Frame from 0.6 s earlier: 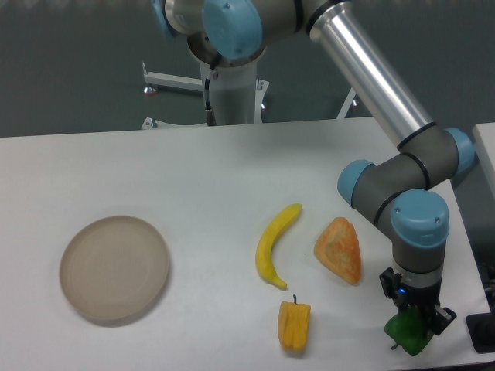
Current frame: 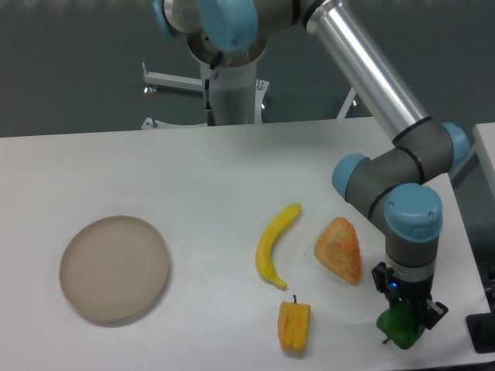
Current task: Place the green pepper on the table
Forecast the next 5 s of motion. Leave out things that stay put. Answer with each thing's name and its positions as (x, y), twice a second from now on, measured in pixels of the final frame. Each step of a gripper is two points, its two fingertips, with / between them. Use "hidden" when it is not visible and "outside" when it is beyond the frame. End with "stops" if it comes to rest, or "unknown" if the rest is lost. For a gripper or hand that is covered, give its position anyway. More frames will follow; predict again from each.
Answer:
green pepper: (401, 324) (346, 286) (291, 248) (232, 227) (207, 216) stops
gripper: (415, 324)/(406, 317) (383, 289)/(374, 282) (312, 237)/(304, 232) (236, 225)/(226, 221) (211, 212)/(202, 208) (209, 212)/(201, 207) (210, 214)/(201, 208) (211, 216)/(200, 208) (225, 220)/(196, 200) (281, 230)/(245, 211) (338, 255)/(301, 235)

